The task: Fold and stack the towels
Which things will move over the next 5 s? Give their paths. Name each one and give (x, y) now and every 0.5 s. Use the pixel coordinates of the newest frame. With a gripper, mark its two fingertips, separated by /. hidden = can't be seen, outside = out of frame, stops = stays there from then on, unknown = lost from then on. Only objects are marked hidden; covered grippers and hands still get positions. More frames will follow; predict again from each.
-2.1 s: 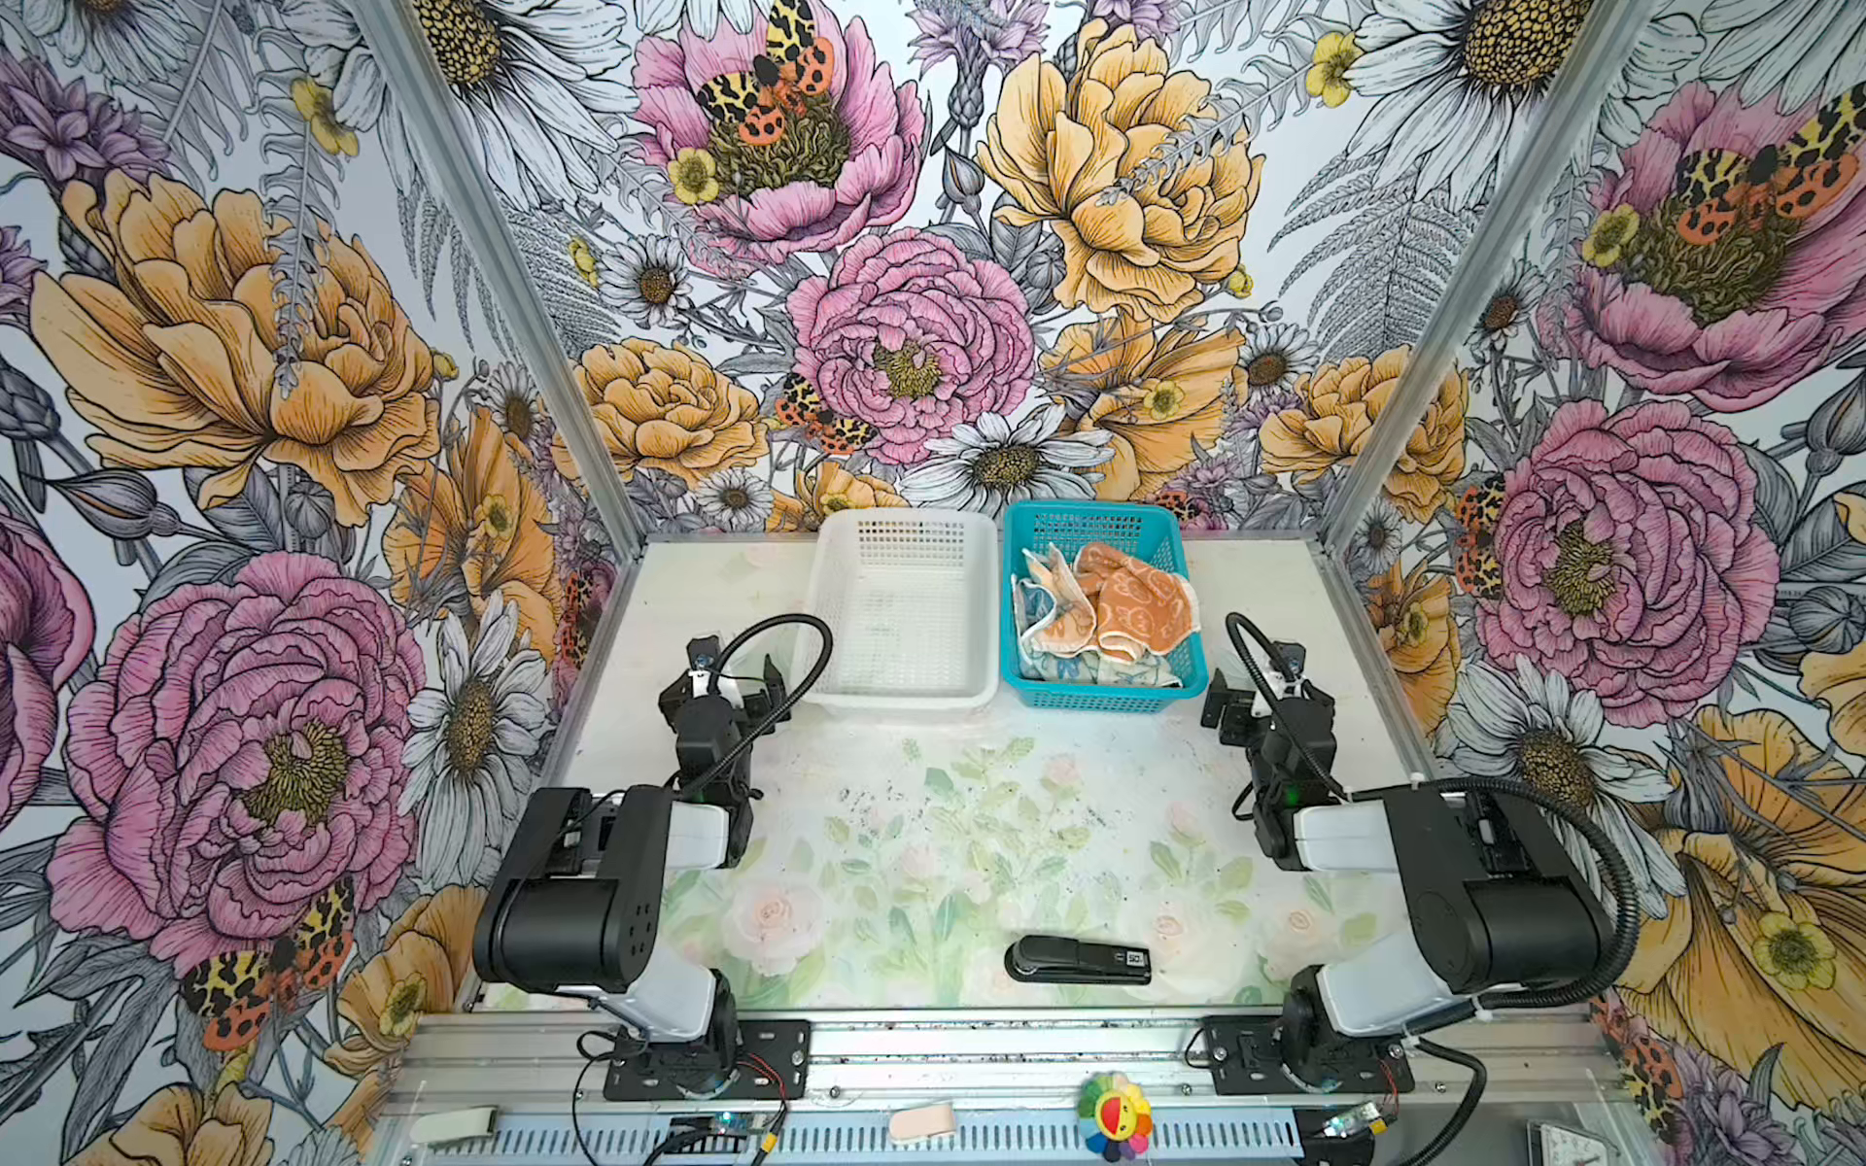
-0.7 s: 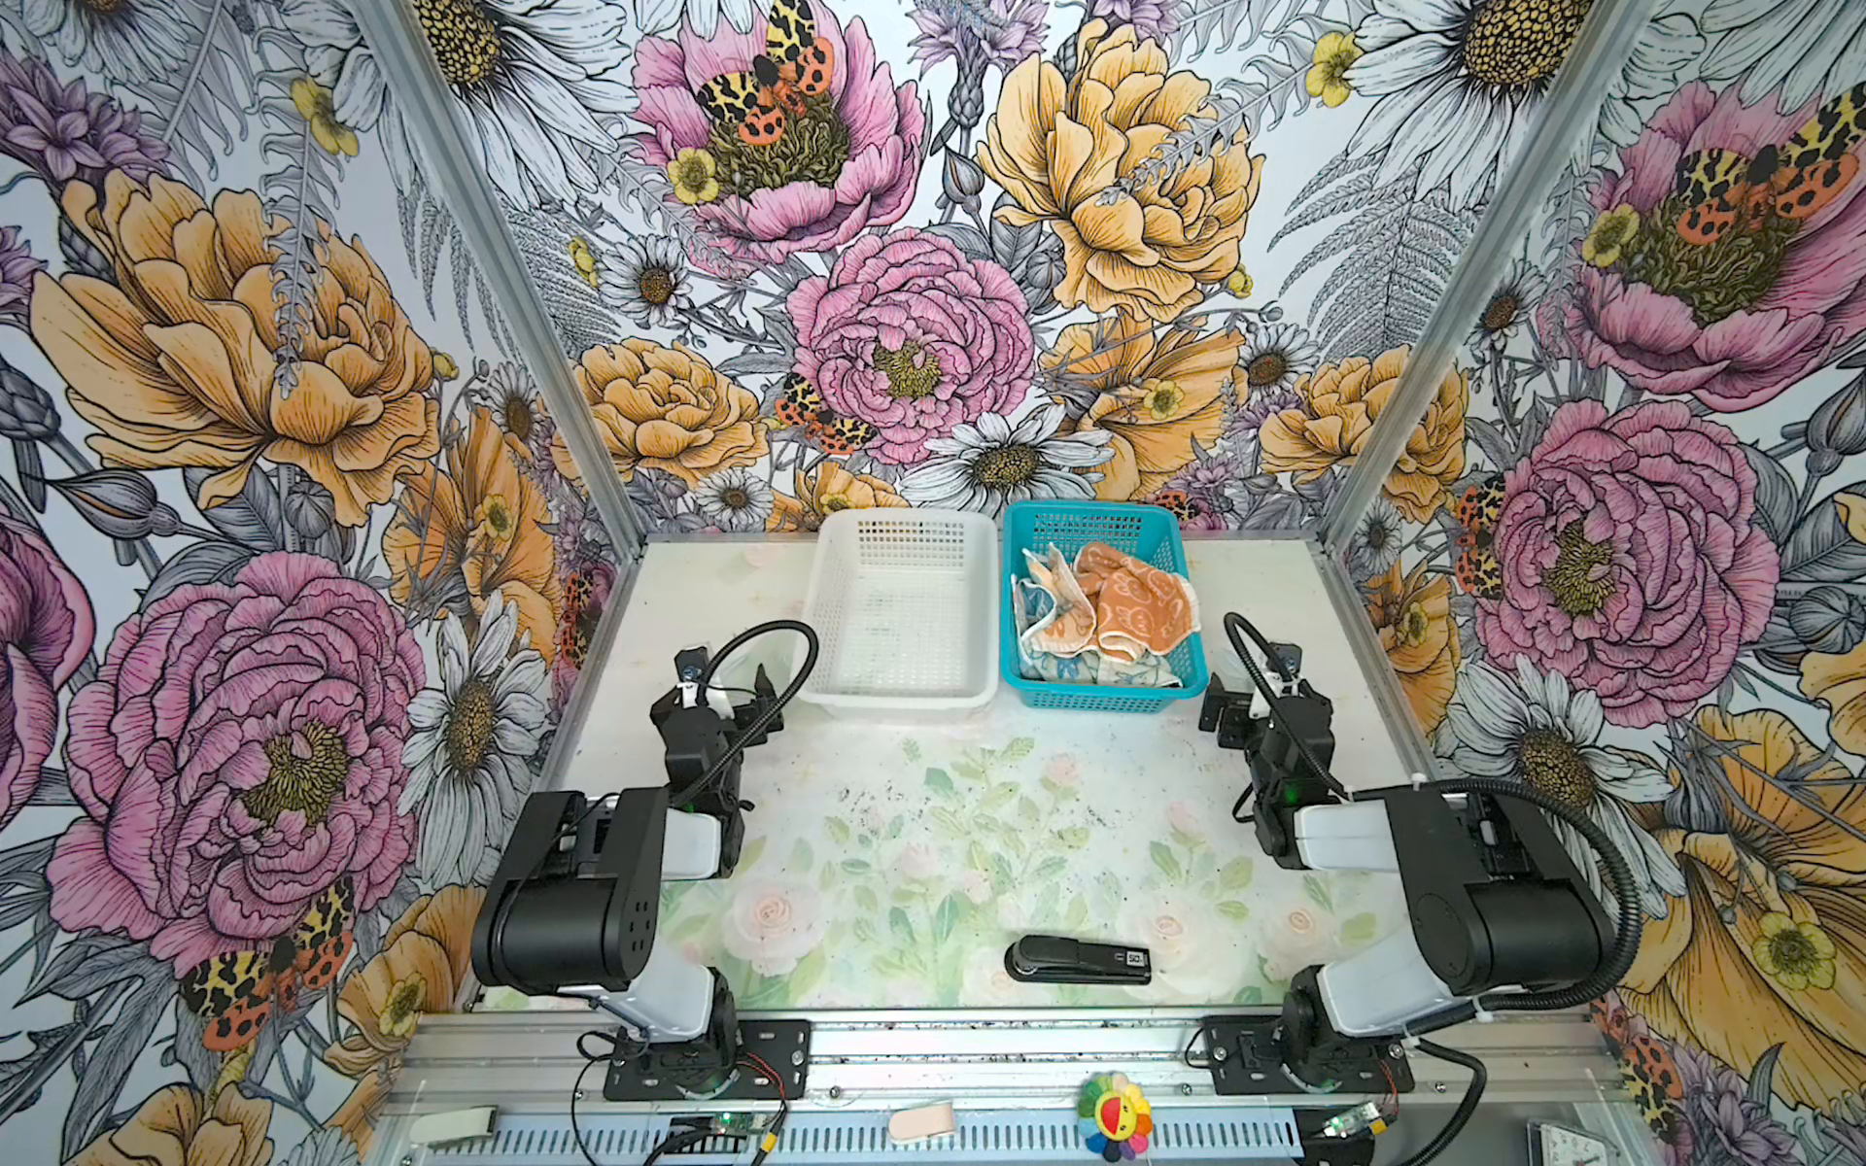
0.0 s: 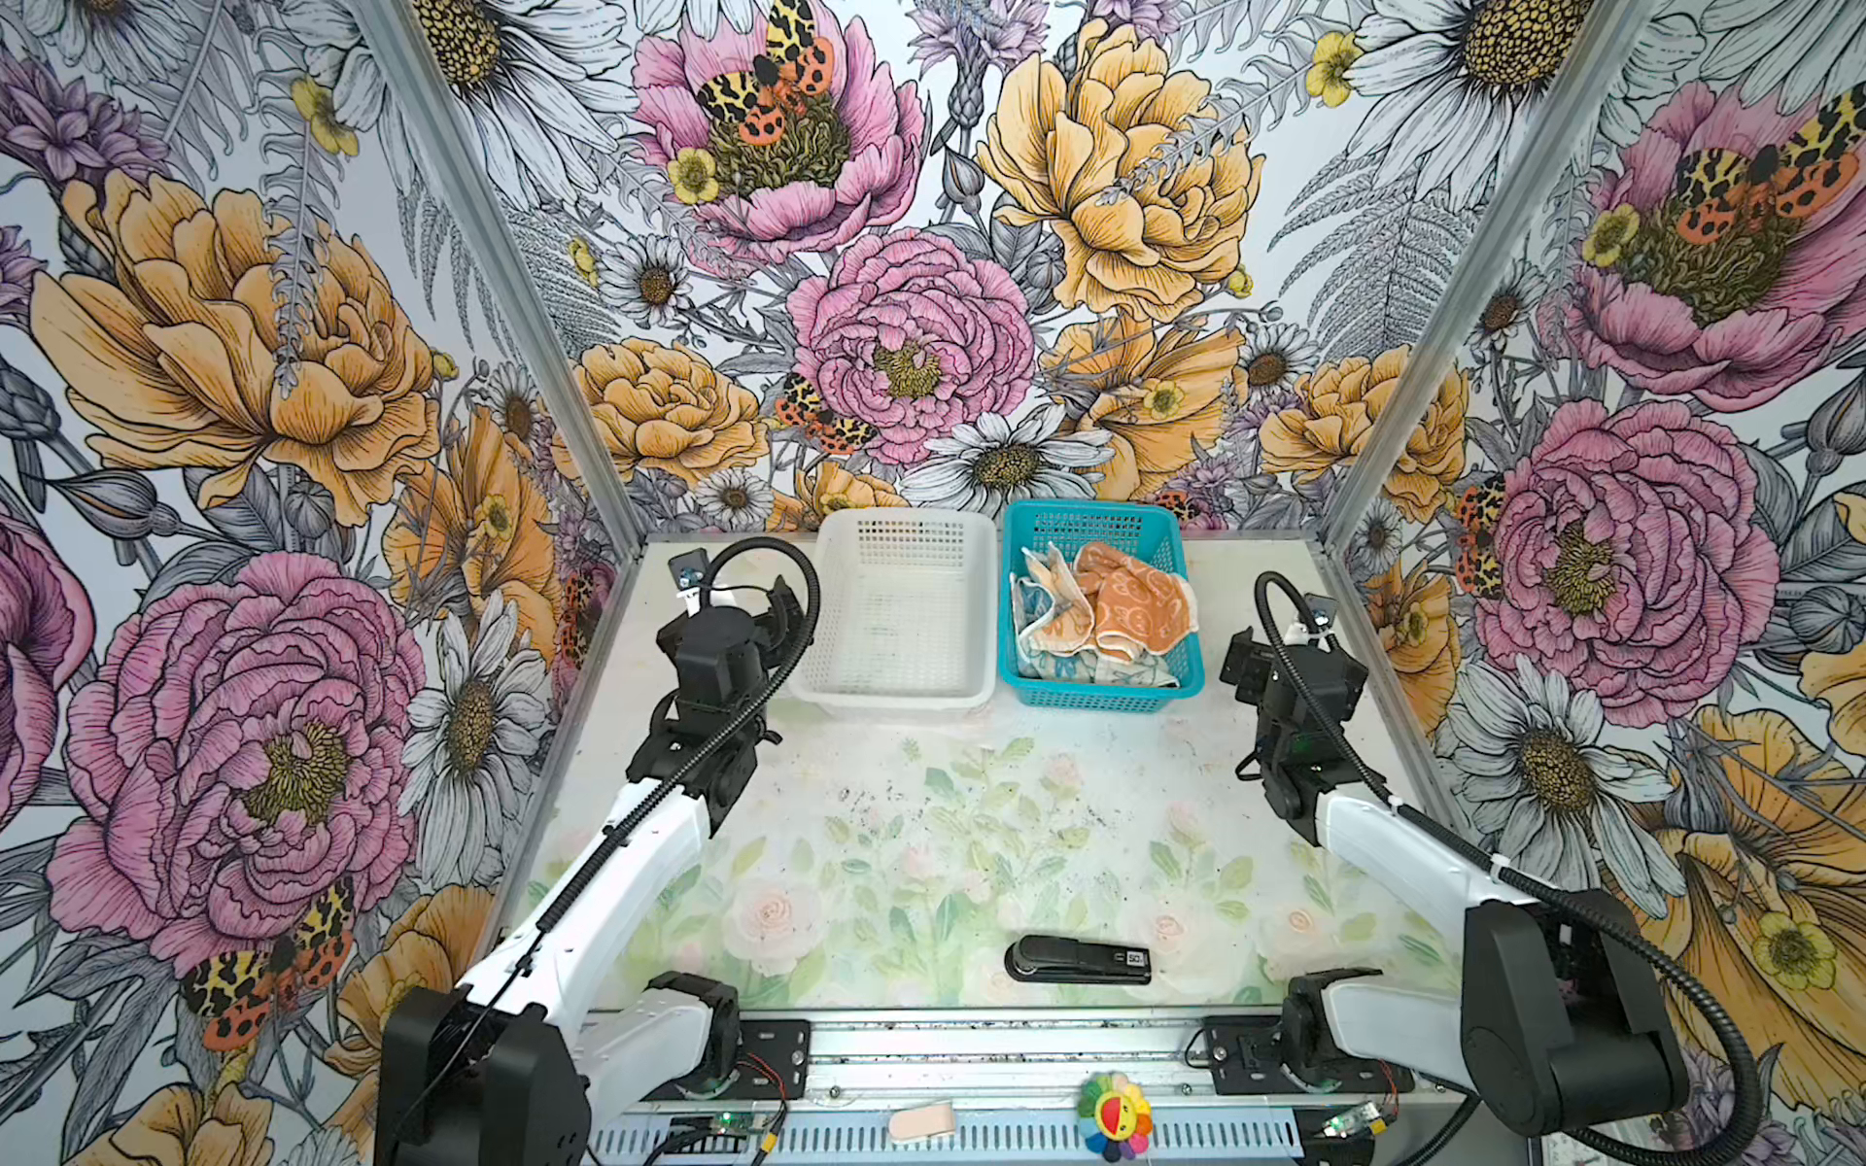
white plastic basket: (904, 606) (904, 606) (903, 606) (891, 603) (821, 603) (734, 624) (722, 621) (714, 615) stops
left gripper: (711, 580)/(781, 577) (941, 611)/(990, 623) (969, 681)/(1003, 693) (942, 666)/(965, 674) (910, 641)/(926, 647) (873, 604)/(885, 610) (854, 570)/(866, 573) (843, 543)/(856, 546) (847, 554)/(863, 557) (851, 581)/(870, 584) (851, 595)/(872, 598)
right gripper: (1242, 630)/(1303, 630) (1217, 621)/(1263, 621) (1198, 630)/(1226, 630) (1189, 633)/(1206, 633) (1180, 635)/(1195, 635) (1172, 635)/(1187, 635) (1172, 635)/(1187, 635) (1171, 637)/(1185, 637) (1165, 640)/(1180, 640) stops

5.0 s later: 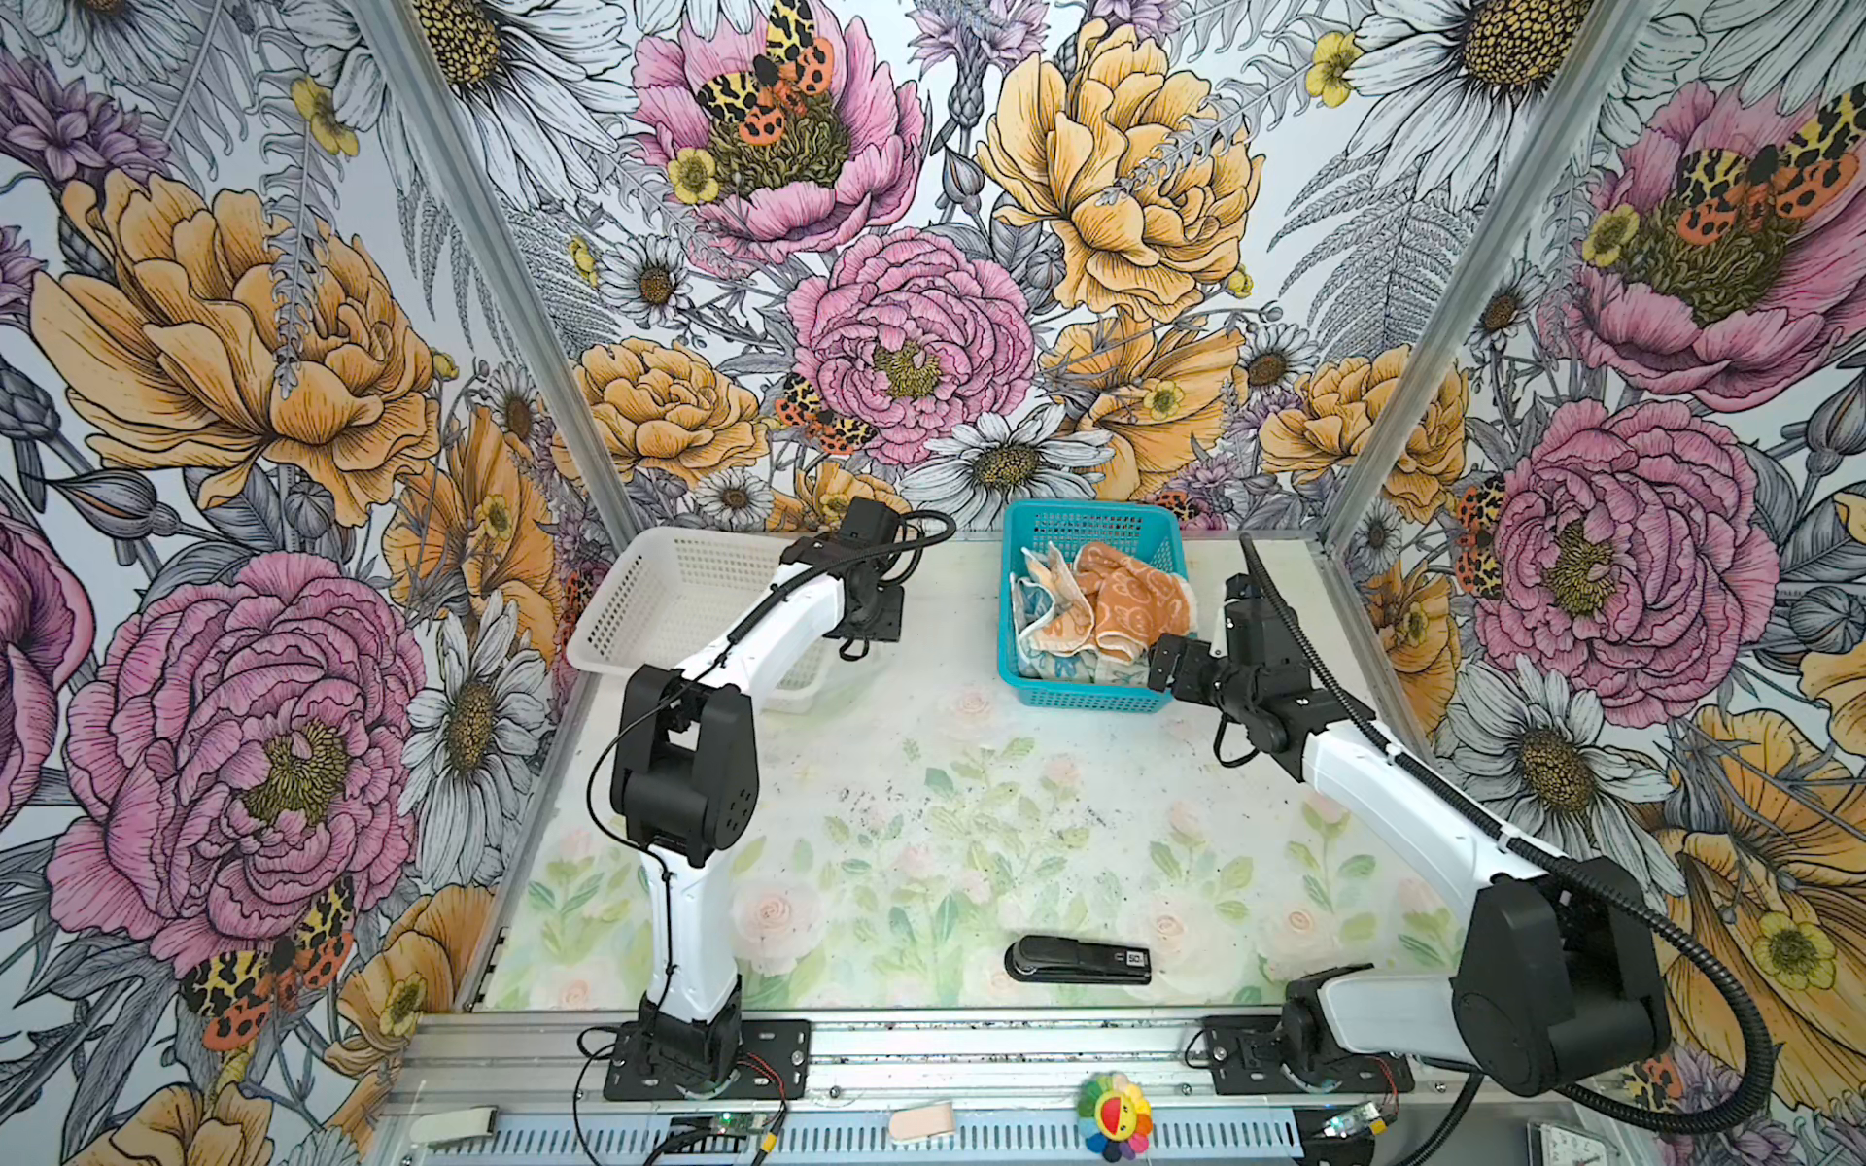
white plastic basket: (703, 612) (703, 612) (700, 612) (701, 598) (714, 576) stops
teal plastic basket: (1099, 603) (1099, 603) (1099, 603) (1099, 603) (1099, 603) (1099, 603) (1099, 603) (1099, 603) (1119, 602) (1213, 615) (1302, 631)
orange bunny-print towel: (1131, 600) (1131, 600) (1131, 600) (1131, 600) (1131, 600) (1131, 600) (1131, 600) (1131, 600) (1151, 599) (1246, 610) (1336, 625)
blue patterned towel: (1088, 627) (1088, 627) (1088, 627) (1088, 627) (1088, 627) (1088, 627) (1088, 627) (1088, 627) (1108, 625) (1204, 636) (1293, 652)
left gripper: (851, 595)/(872, 598) (834, 589)/(851, 592) (831, 600)/(848, 603) (832, 590)/(850, 593) (836, 567)/(853, 570) (839, 564)/(857, 567) (856, 571)/(879, 575) (874, 577)/(901, 582) (888, 574)/(918, 580) (968, 567)/(1001, 570) (1067, 564)/(1099, 566)
right gripper: (1157, 644)/(1172, 644) (1157, 644)/(1172, 644) (1152, 644)/(1166, 644) (1116, 643)/(1130, 643) (1092, 638)/(1107, 638) (1074, 637)/(1088, 637) (1044, 630)/(1057, 630) (1013, 624)/(1025, 624) (1015, 622)/(1026, 622) (1107, 637)/(1118, 637) (1191, 650)/(1203, 650)

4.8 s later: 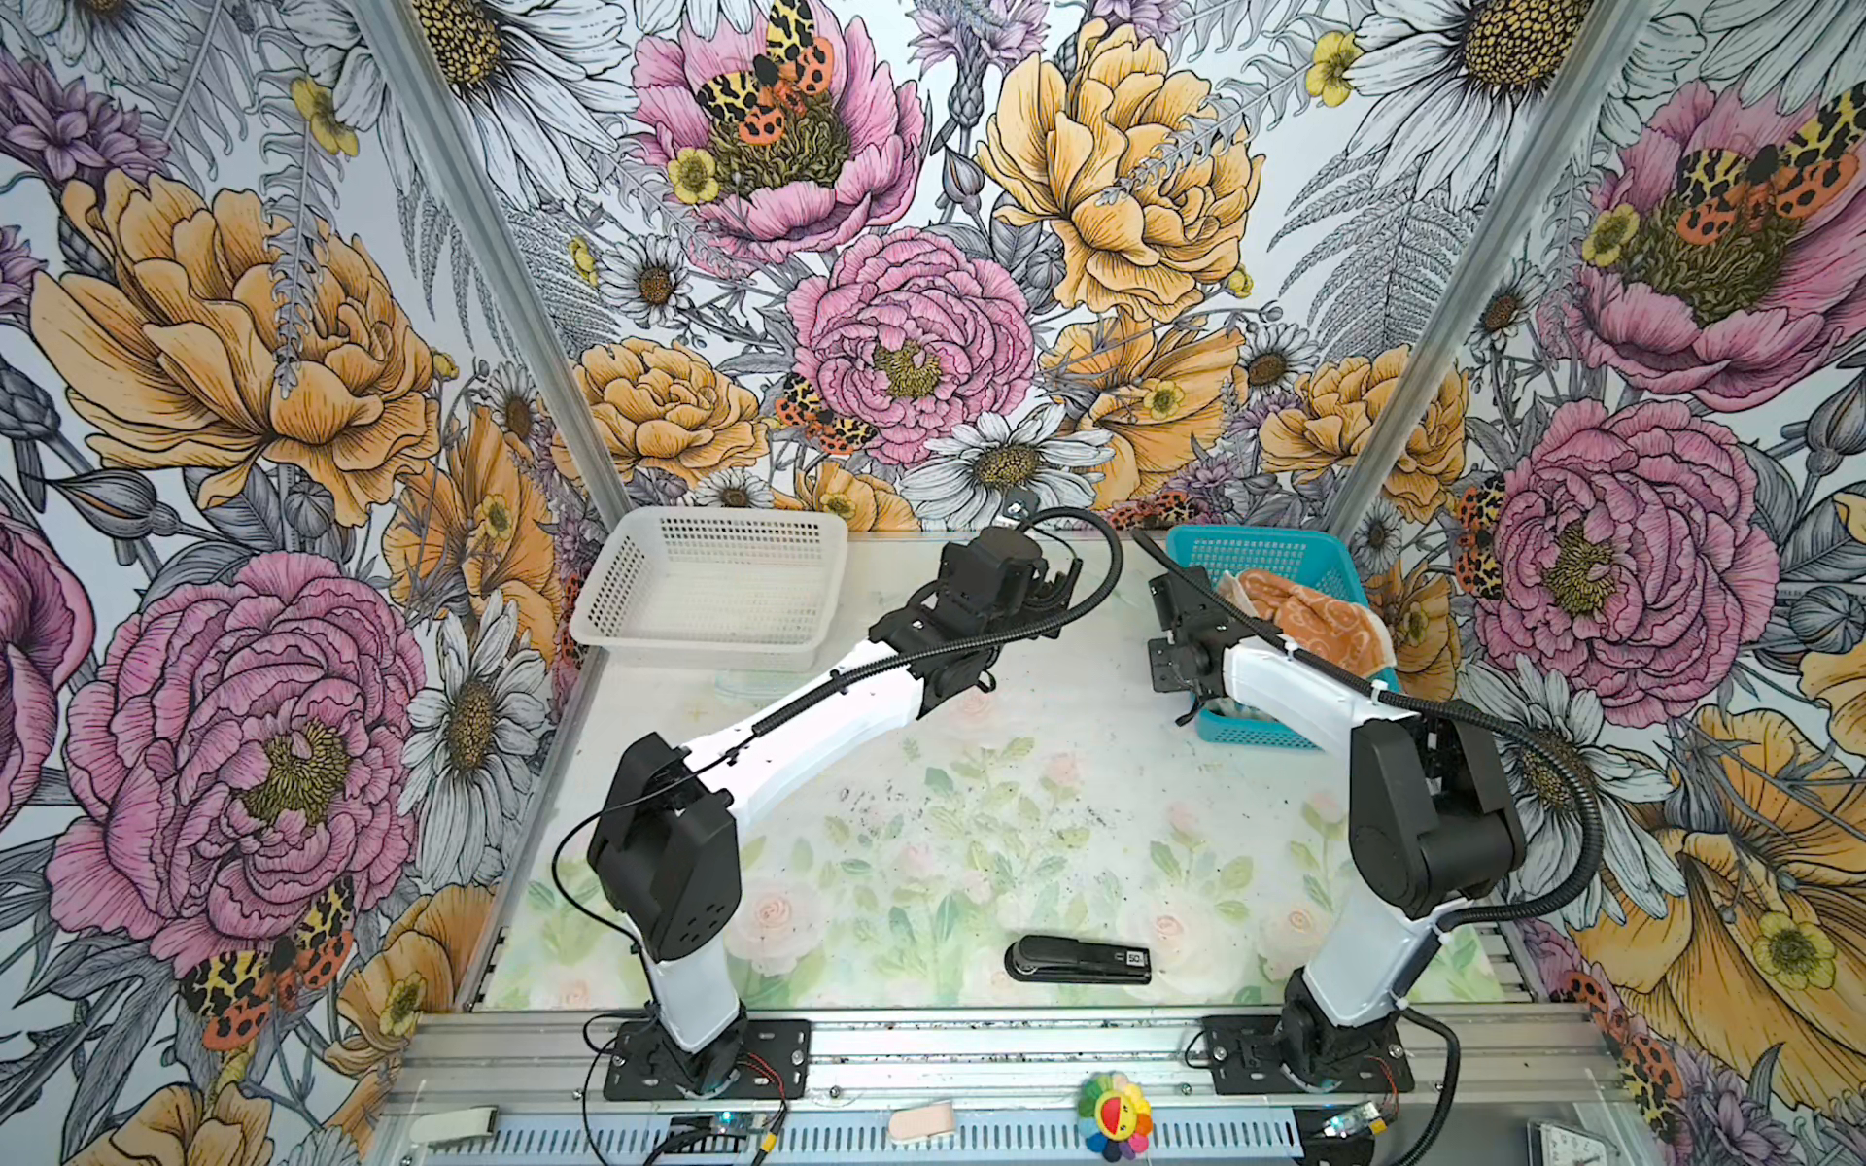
teal plastic basket: (1283, 633) (1324, 630) stops
orange bunny-print towel: (1318, 627) (1356, 624) (1345, 624) (1347, 624) (1339, 622) (1298, 616) (1257, 609) (1192, 598) (1029, 568) (979, 668) (1041, 673)
blue patterned towel: (1274, 653) (1315, 650) stops
left gripper: (1041, 566)/(1076, 566) (1096, 563)/(1125, 566) (1094, 565)/(1123, 568) (1086, 570)/(1116, 573) (1091, 555)/(1122, 555) (1078, 559)/(1108, 561) (1066, 562)/(1093, 567) (1035, 571)/(1061, 576) (936, 598)/(959, 598) (919, 601)/(940, 604) (925, 613)/(945, 617)
right gripper: (1172, 653)/(1184, 653) (1213, 647)/(1224, 647) (1198, 649)/(1211, 649) (1204, 624)/(1222, 625) (1265, 584)/(1287, 590) (1235, 561)/(1252, 566) (1205, 538)/(1218, 541) (1155, 496)/(1163, 499) (1023, 379)/(1029, 388) (1078, 543)/(1085, 549) (1095, 567)/(1110, 579)

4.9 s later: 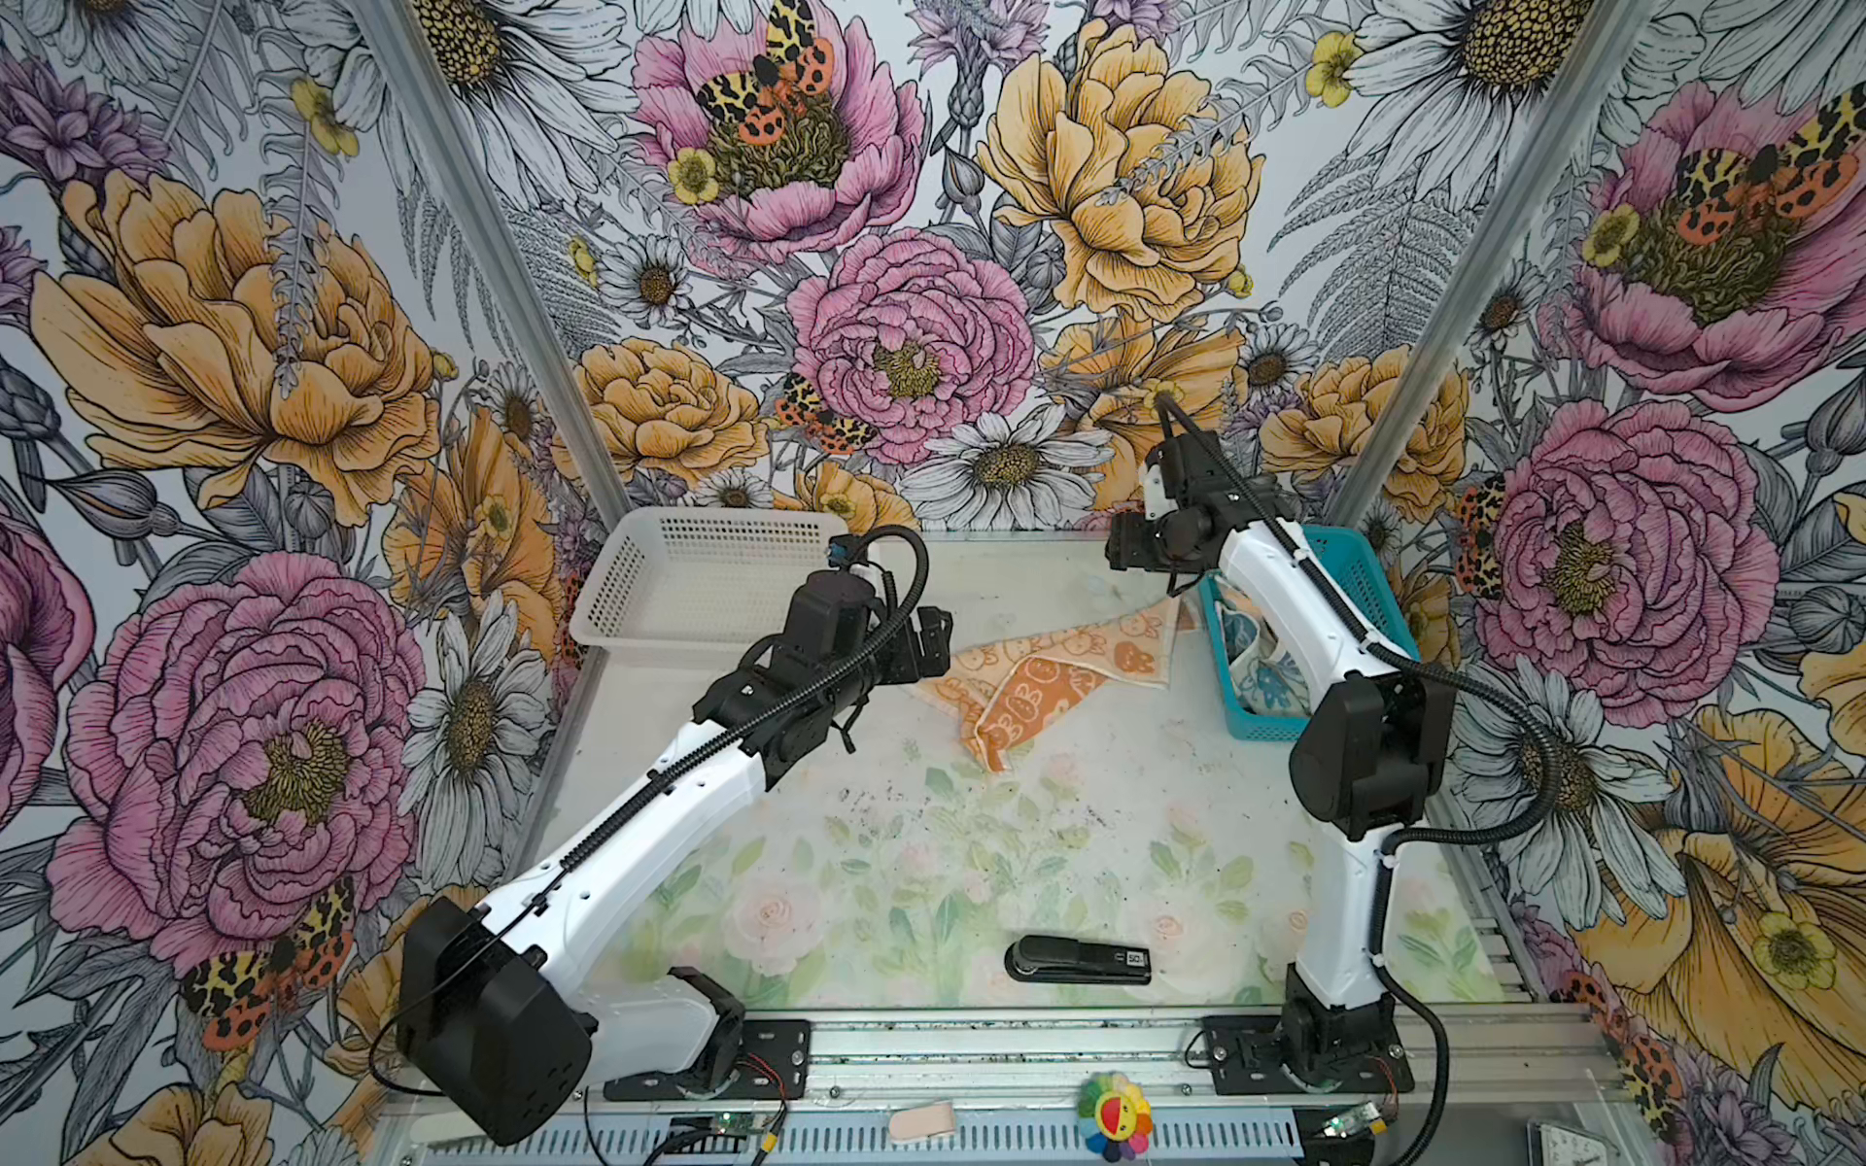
left gripper: (930, 612)/(951, 615) (891, 622)/(912, 631) (874, 639)/(897, 648) (917, 655)/(938, 667) (952, 669)/(971, 686) (956, 675)/(976, 693) (958, 678)/(979, 696) (963, 681)/(983, 701) (968, 685)/(987, 705) (973, 696)/(987, 714) (974, 712)/(981, 723)
right gripper: (1111, 548)/(1125, 560) (1001, 686)/(1016, 700) (977, 744)/(989, 751) (1053, 700)/(1061, 708) (1105, 685)/(1111, 694) (1096, 712)/(1104, 721) (1091, 713)/(1100, 722) (1090, 707)/(1097, 716) (1088, 707)/(1095, 716) (1088, 712)/(1096, 719) (1099, 718)/(1105, 724)

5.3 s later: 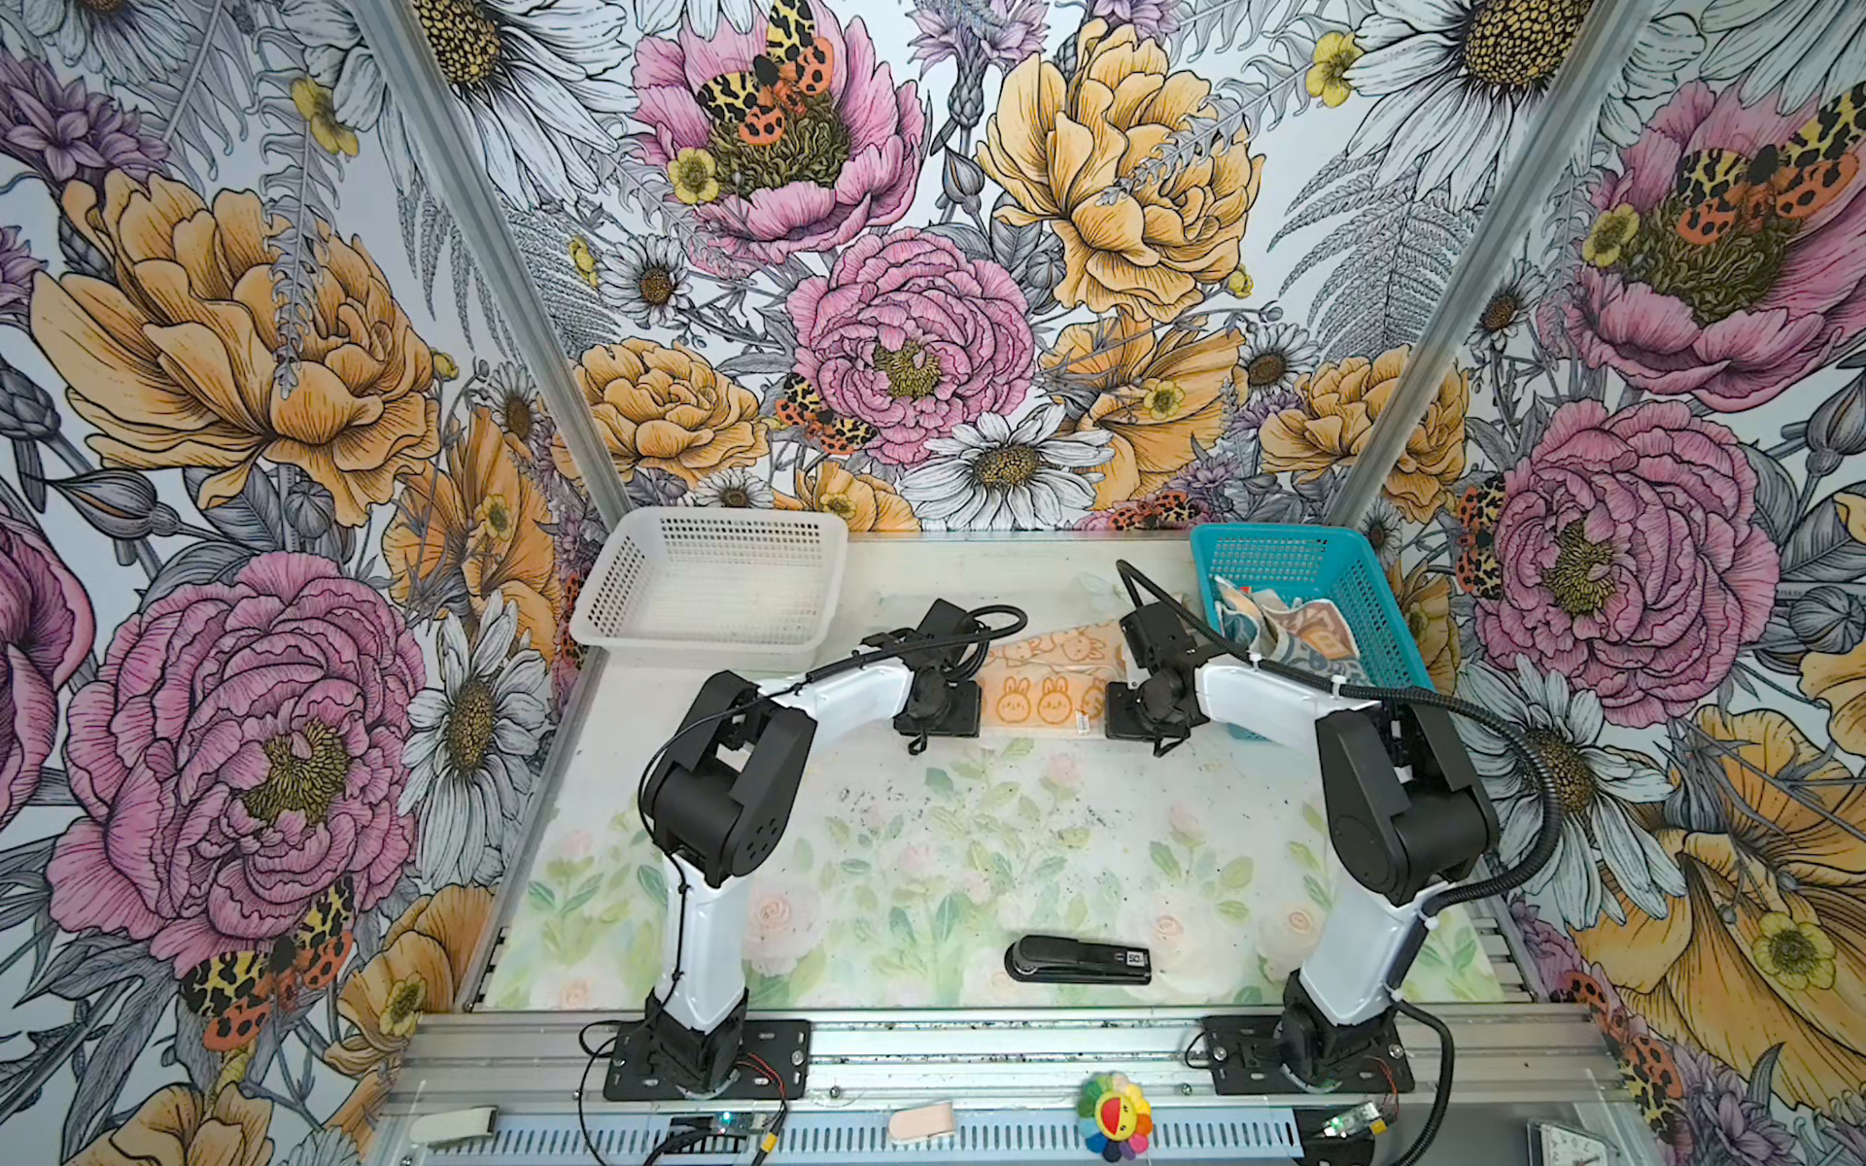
orange bunny-print towel: (1044, 676) (1044, 676) (1046, 667) (1048, 615) (1006, 580) (1023, 685) (1015, 656) (1010, 685) (1012, 696) stops
left gripper: (971, 717)/(977, 723) (971, 723)/(977, 726) (971, 689)/(977, 694) (931, 546)/(934, 551) (869, 466)/(872, 472) (913, 487)/(915, 496) (930, 533)/(933, 542) (924, 638)/(930, 644) (924, 702)/(930, 708) (926, 705)/(931, 711) (929, 747)/(935, 753)
right gripper: (1105, 720)/(1111, 726) (1105, 720)/(1111, 726) (1108, 676)/(1113, 682) (1137, 547)/(1140, 554) (1190, 472)/(1193, 481) (1157, 478)/(1160, 487) (1102, 525)/(1108, 533) (1097, 646)/(1103, 652) (1104, 706)/(1110, 712) (1110, 710)/(1115, 716) (1106, 750)/(1112, 756)

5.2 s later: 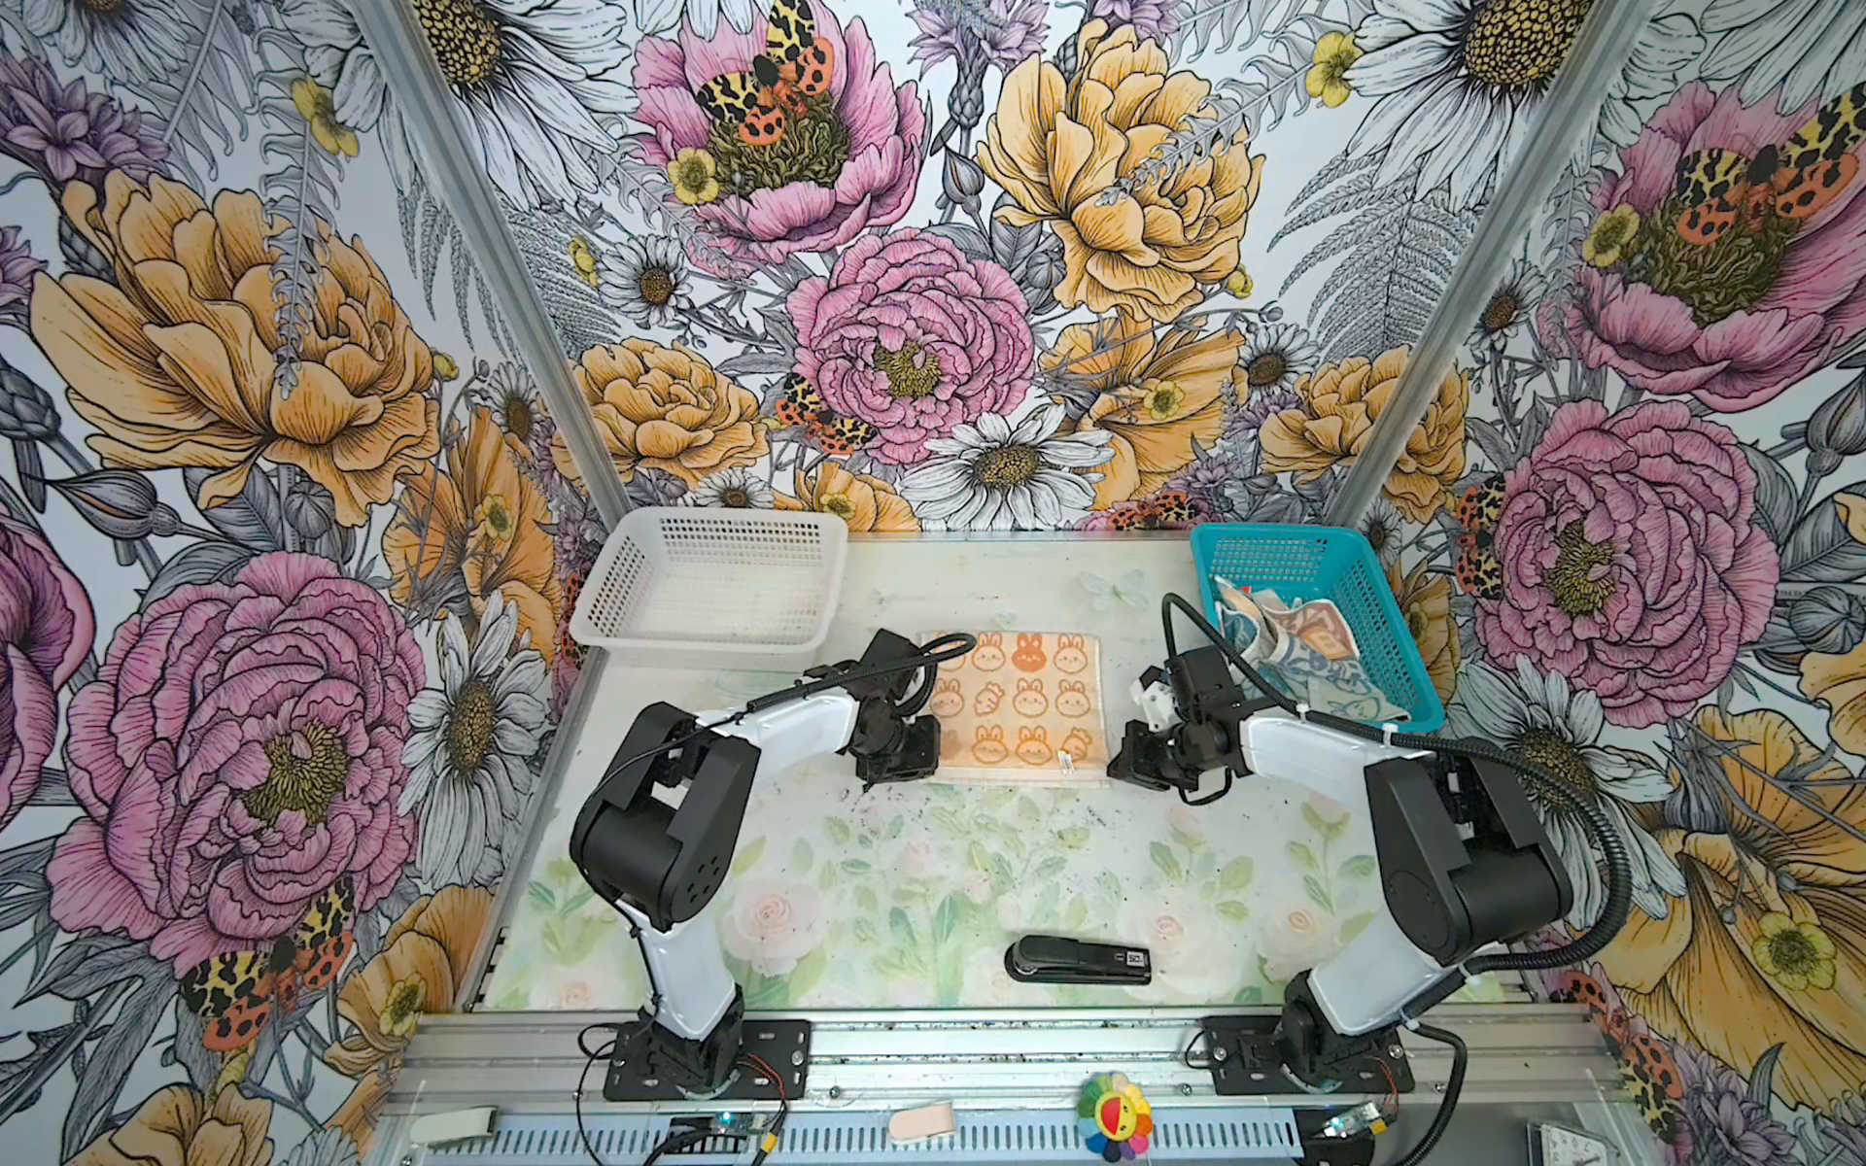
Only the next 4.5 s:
left gripper: (930, 764)/(936, 770) (927, 764)/(936, 770) (939, 714)/(974, 714) (944, 677)/(981, 674) (949, 639)/(988, 634) (951, 625)/(990, 619) (951, 628)/(987, 620) (948, 631)/(981, 624) stops
right gripper: (1105, 767)/(1111, 772) (1108, 770)/(1114, 775) (1079, 729)/(1111, 743) (1057, 680)/(1091, 702) (1035, 632)/(1072, 661) (1037, 611)/(1075, 639) (1056, 608)/(1092, 629) (1071, 616)/(1101, 631) (1076, 632)/(1097, 642) (1076, 635)/(1093, 644)

